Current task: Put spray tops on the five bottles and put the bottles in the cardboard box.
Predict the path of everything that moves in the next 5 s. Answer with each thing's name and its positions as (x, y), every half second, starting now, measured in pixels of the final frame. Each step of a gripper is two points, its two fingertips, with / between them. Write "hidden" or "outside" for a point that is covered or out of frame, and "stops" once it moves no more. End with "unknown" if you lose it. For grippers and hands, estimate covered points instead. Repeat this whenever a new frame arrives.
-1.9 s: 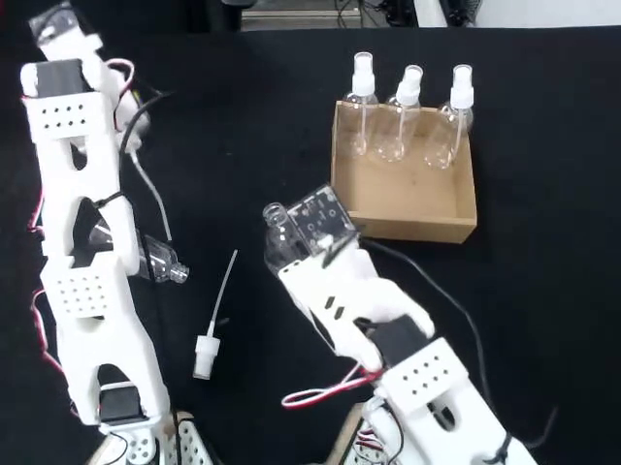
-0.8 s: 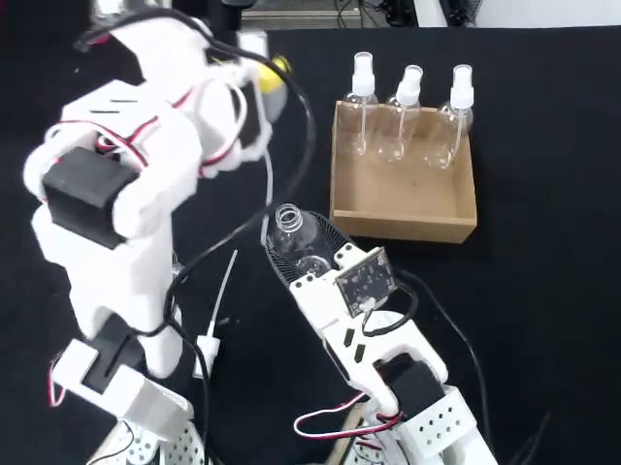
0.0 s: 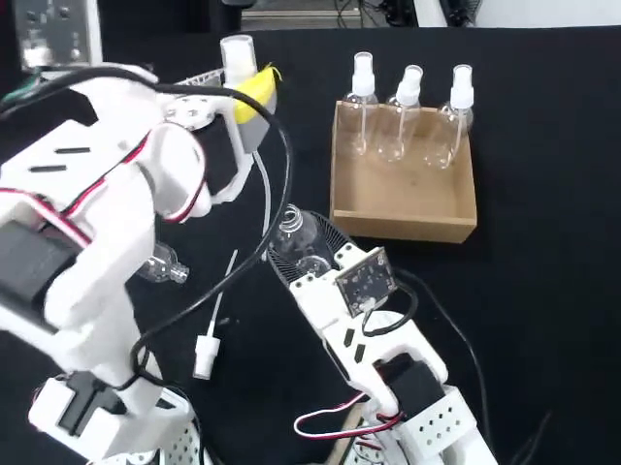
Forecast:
clear plastic bottle: (301, 243) (301, 243) (301, 243) (301, 243) (301, 243) (301, 243) (301, 242) (329, 233) (434, 202) (452, 162) (541, 171)
white spray top with tube: (251, 126) (247, 163) (244, 125) (251, 104) (270, 117) (278, 160) (286, 200) (323, 205) (440, 166) (465, 124) (559, 141)
left gripper: (229, 68)/(272, 69) (221, 108)/(265, 103) (218, 76)/(259, 72) (223, 58)/(265, 56) (242, 73)/(284, 70) (255, 120)/(293, 123) (251, 161)/(307, 173) (205, 162)/(306, 193) (171, 204)/(256, 206) (176, 208)/(245, 205) (179, 209)/(239, 204)
right gripper: (268, 238)/(311, 212) (268, 238)/(311, 212) (268, 238)/(311, 212) (268, 238)/(311, 212) (268, 238)/(311, 212) (268, 238)/(311, 212) (269, 237)/(313, 211) (299, 224)/(346, 203) (403, 177)/(463, 181) (422, 139)/(484, 145) (518, 146)/(569, 164)

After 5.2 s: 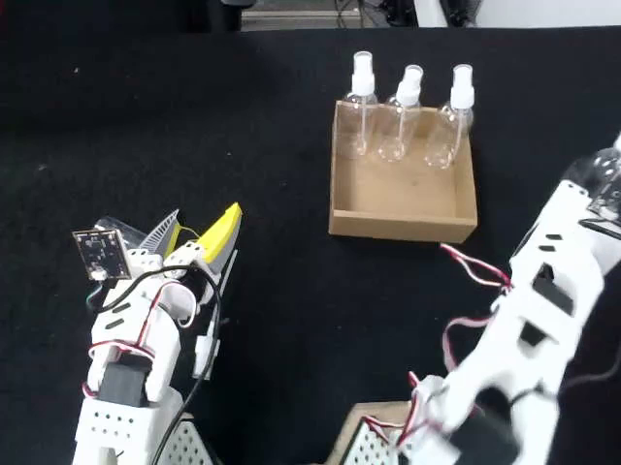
clear plastic bottle: (596, 189) (594, 219) (605, 230) (608, 236) (606, 248) (606, 249) (606, 240) (609, 241) (611, 242) (579, 226) (502, 186)
white spray top with tube: (615, 163) (610, 196) hidden hidden hidden hidden hidden hidden hidden hidden hidden
right gripper: (577, 161)/(619, 187) (576, 195)/(617, 223) (589, 207)/(619, 240) (593, 212)/(619, 246) (590, 223)/(619, 256) (589, 223)/(619, 256) (590, 214)/(619, 247) (595, 216)/(619, 249) (598, 219)/(619, 251) (563, 201)/(591, 228) (480, 160)/(520, 174)

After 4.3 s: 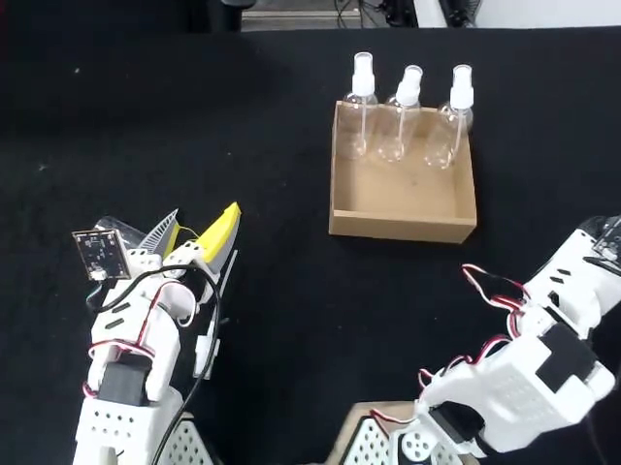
clear plastic bottle: (610, 241) (533, 202) (455, 163) (398, 143) (375, 154) (355, 168) (359, 168) (349, 171) (357, 178) stops
white spray top with tube: hidden hidden hidden (405, 106) (379, 121) (355, 139) (364, 137) (346, 141) (360, 150) stops
right gripper: (597, 217)/(619, 250) (513, 176)/(548, 196) (430, 135)/(477, 142) (370, 117)/(422, 115) (349, 134)/(398, 129) (331, 153)/(378, 147) (338, 151)/(382, 147) (322, 157)/(371, 148) (319, 170)/(388, 156) (323, 161)/(395, 148) (338, 172)/(411, 157)

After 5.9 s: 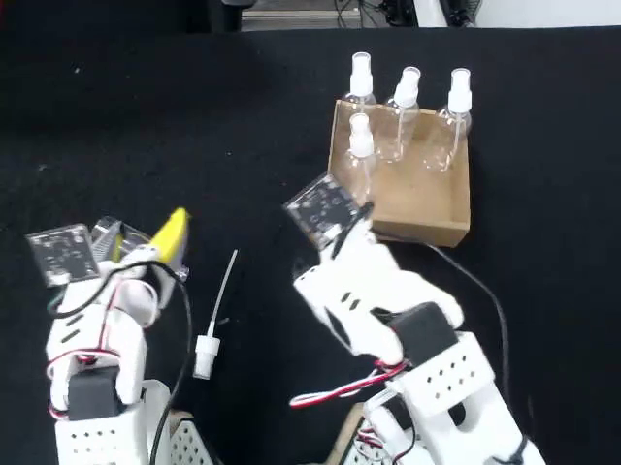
clear plastic bottle: (136, 252) (136, 252) (135, 255) (137, 258) (153, 262) (201, 282) (272, 338) (267, 340) (273, 329) (275, 326) hidden
left gripper: (120, 222)/(184, 210) (109, 236)/(162, 214) (104, 256)/(148, 226) (112, 269)/(155, 241) (134, 267)/(180, 253) (191, 275)/(234, 289) (285, 314)/(310, 356) (272, 307)/(298, 343) (205, 265)/(254, 280) (91, 268)/(158, 275) (41, 289)/(107, 284)
right gripper: (297, 262)/(355, 230) (281, 276)/(332, 241) (275, 282)/(322, 246) (275, 282)/(322, 246) (300, 282)/(346, 248) (364, 287)/(407, 255) (433, 306)/(469, 269) (426, 311)/(464, 275) (382, 308)/(419, 268) (286, 349)/(298, 291) (272, 358)/(262, 301)

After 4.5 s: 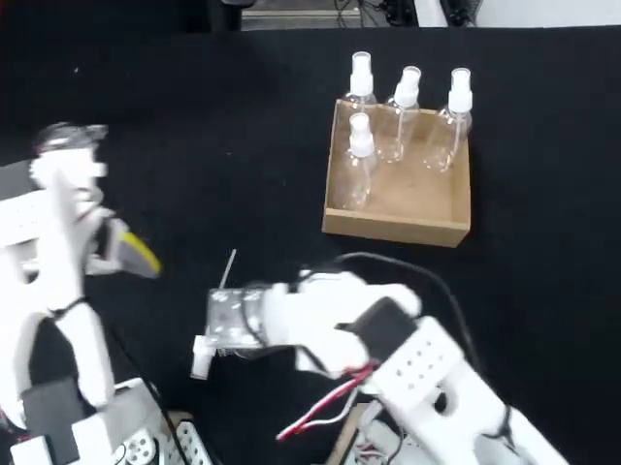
clear plastic bottle: (275, 326) hidden (272, 324) (272, 311) (320, 287) (340, 278) stops
white spray top with tube: (209, 329) (209, 329) (209, 329) (209, 329) (209, 329) (208, 328) (184, 315) (164, 301) (165, 296) (145, 256) (142, 248)
left gripper: (91, 268)/(158, 275) (41, 289)/(107, 284) (44, 288)/(111, 287) (66, 296)/(129, 304) (144, 336)/(189, 357) (186, 347)/(215, 365) (160, 318)/(184, 325) (136, 290)/(160, 289) (133, 314)/(153, 317) (117, 264)/(138, 261) (109, 250)/(135, 244)
right gripper: (286, 349)/(298, 291) (272, 358)/(262, 301) (268, 348)/(258, 305) (257, 329)/(264, 289) (306, 296)/(331, 264) (325, 283)/(358, 255) stops

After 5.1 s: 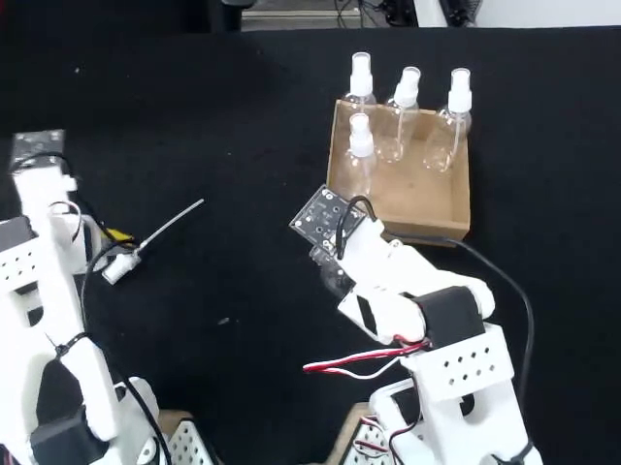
clear plastic bottle: (340, 278) (340, 278) (340, 278) (340, 278) (340, 278) (340, 278) (340, 278) (340, 280) (340, 280) (340, 279) (329, 270)
white spray top with tube: (143, 248) (143, 248) (143, 248) (143, 248) (143, 248) (143, 248) hidden (71, 309) (77, 316) (82, 319) (91, 289)
left gripper: (108, 250)/(135, 243) (130, 275)/(165, 250) (132, 277)/(160, 238) (127, 275)/(146, 214) (127, 278)/(145, 223) (124, 280)/(137, 239) (102, 292)/(110, 251) (62, 317)/(70, 256) (49, 330)/(60, 270) (52, 327)/(66, 287) (59, 288)/(75, 263)
right gripper: (325, 283)/(358, 255) (325, 283)/(358, 255) (325, 283)/(358, 255) (325, 283)/(358, 255) (325, 283)/(358, 255) (325, 283)/(358, 255) (325, 283)/(358, 255) (325, 284)/(358, 256) (325, 285)/(358, 257) (325, 283)/(358, 256) (312, 274)/(347, 246)

